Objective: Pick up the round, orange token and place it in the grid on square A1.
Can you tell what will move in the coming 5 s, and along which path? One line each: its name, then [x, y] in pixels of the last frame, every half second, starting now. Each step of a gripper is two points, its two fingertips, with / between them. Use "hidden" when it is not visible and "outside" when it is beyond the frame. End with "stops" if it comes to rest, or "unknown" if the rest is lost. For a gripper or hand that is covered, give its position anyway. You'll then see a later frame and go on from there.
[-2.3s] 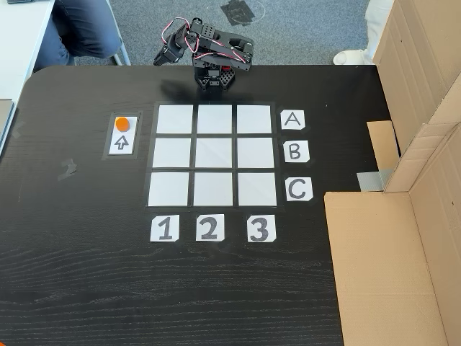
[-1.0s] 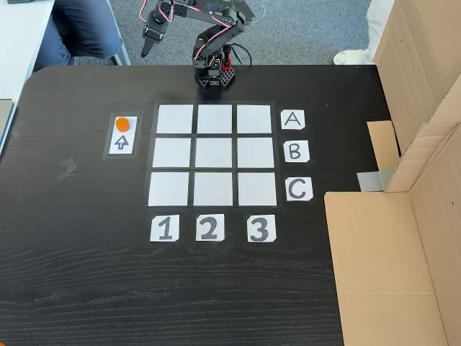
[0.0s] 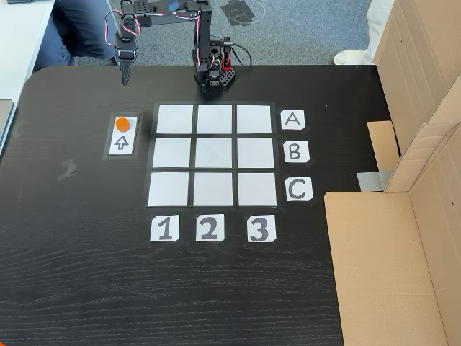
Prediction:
round orange token: [122, 124] [122, 124] [122, 124] [122, 124] [122, 124] [122, 123] [121, 117] [119, 109] [137, 103] [161, 97] [173, 99]
gripper: [122, 71]/[124, 85] [116, 83]/[118, 96] [115, 103]/[118, 116] [121, 116]/[125, 129] [121, 120]/[126, 134] [120, 122]/[123, 131] [120, 122]/[123, 129] [118, 109]/[120, 117] [135, 96]/[138, 104] [160, 94]/[165, 101] [173, 98]/[178, 105]

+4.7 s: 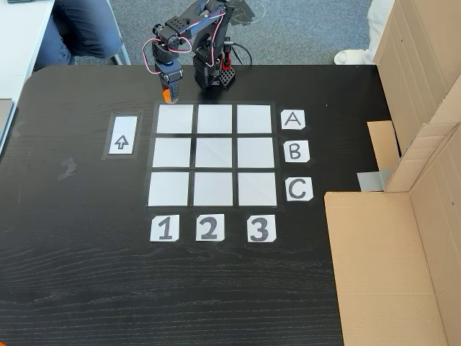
round orange token: [170, 95] [175, 101] [174, 107] [176, 113] stops
gripper: [167, 95]/[172, 102] [173, 100]/[178, 107] [171, 107]/[177, 113] [173, 113]/[179, 119] [172, 114]/[177, 120] [171, 113]/[182, 127] [162, 109]/[174, 124] [140, 83]/[144, 98] [132, 52]/[129, 63] [138, 51]/[135, 56] [141, 58]/[139, 61]

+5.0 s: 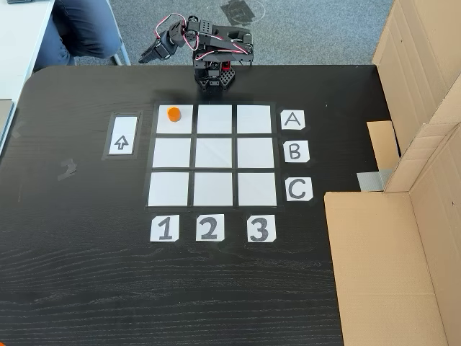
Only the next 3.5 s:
gripper: [141, 58]/[139, 61] [144, 60]/[143, 61] [148, 64]/[148, 64] [152, 67]/[152, 67] stops

